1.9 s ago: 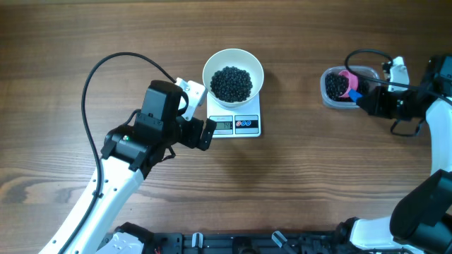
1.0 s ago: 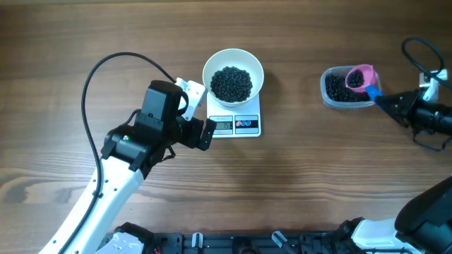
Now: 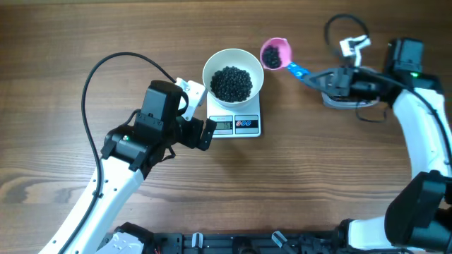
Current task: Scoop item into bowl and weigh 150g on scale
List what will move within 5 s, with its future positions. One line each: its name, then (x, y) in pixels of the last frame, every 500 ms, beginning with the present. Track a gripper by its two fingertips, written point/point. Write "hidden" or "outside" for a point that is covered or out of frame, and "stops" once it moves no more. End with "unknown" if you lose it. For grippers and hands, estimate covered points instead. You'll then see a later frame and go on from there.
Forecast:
pink scoop with blue handle: (282, 58) (259, 60) (244, 60) (243, 58) (241, 56) (280, 34) (376, 65) (366, 85) (357, 87) (347, 90) (347, 91)
right gripper: (303, 80)/(308, 74) (277, 79)/(281, 74) (260, 78)/(264, 74) (258, 77)/(262, 73) (256, 77)/(259, 73) (289, 57)/(294, 54) (375, 80)/(380, 78) (366, 98)/(370, 96) (359, 102)/(362, 99) (352, 107)/(355, 102) (350, 107)/(353, 103)

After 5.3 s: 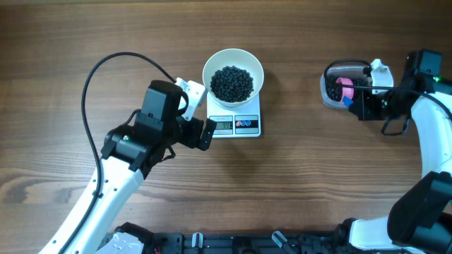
pink scoop with blue handle: (346, 92) (347, 90) (346, 88) (346, 88) (355, 86) (362, 74) (354, 69) (273, 61) (239, 68) (245, 52) (243, 49)
right gripper: (349, 107)/(352, 103) (352, 106)/(356, 101) (352, 104)/(355, 99) (352, 105)/(356, 100) (365, 104)/(369, 99) (374, 97)/(378, 91) (368, 93)/(372, 87) (295, 83)/(299, 76) (256, 84)/(260, 79) (262, 75)/(266, 70) (260, 73)/(264, 69)

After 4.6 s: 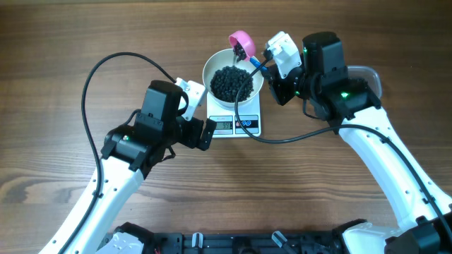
pink scoop with blue handle: (246, 49) (242, 49) (239, 49) (334, 54) (358, 75) (355, 85) (350, 90) (345, 92) stops
right gripper: (263, 73)/(268, 68) (259, 73)/(264, 69) (255, 74)/(259, 70) (334, 72)/(339, 70) (354, 88)/(359, 87) (351, 99)/(356, 97) (352, 105)/(356, 101) (350, 108)/(353, 103) (348, 108)/(352, 103) (351, 107)/(354, 102) (353, 107)/(357, 102)

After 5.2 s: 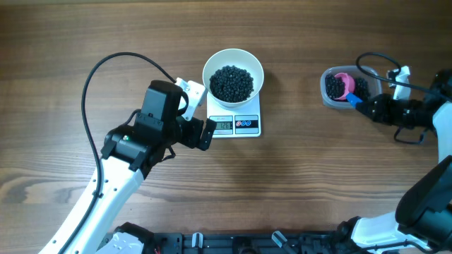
pink scoop with blue handle: (347, 88) (359, 85) (355, 68) (280, 67) (246, 65) (244, 60) stops
right gripper: (355, 107)/(359, 102) (369, 105)/(374, 100) (368, 93)/(372, 87) (301, 88)/(306, 82) (264, 84)/(269, 79) (258, 80)/(263, 75) stops

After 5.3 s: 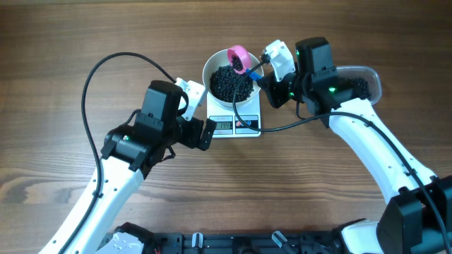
pink scoop with blue handle: (242, 62) (242, 64) (240, 63) (239, 62) (238, 61) (237, 60) (237, 59) (237, 59) (237, 59) (238, 56) (238, 52)
right gripper: (257, 82)/(261, 77) (254, 83)/(258, 78) (254, 83)/(258, 78) (254, 83)/(258, 78) (254, 83)/(258, 78) (252, 81)/(257, 76) (252, 80)/(256, 75) (251, 80)/(255, 75) (251, 80)/(255, 75) (251, 77)/(256, 72) (252, 74)/(256, 69)

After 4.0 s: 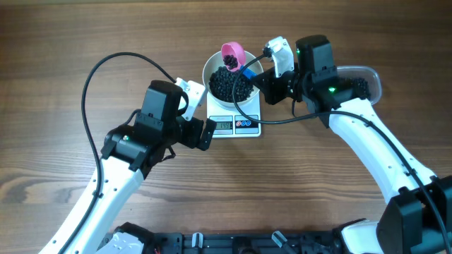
pink scoop with blue handle: (237, 59) (238, 56) (238, 52) (239, 49) (293, 60) (346, 71) (376, 75) (338, 59) (266, 40) (253, 54) (240, 69)
right gripper: (251, 80)/(255, 75) (251, 77)/(256, 72) (252, 74)/(256, 69) (253, 71)/(257, 66) (300, 79)/(304, 75) (347, 87)/(352, 84) (372, 90)/(377, 88) (339, 79)/(344, 76) (282, 65)/(287, 60) (268, 77)/(273, 72) (254, 89)/(258, 85)

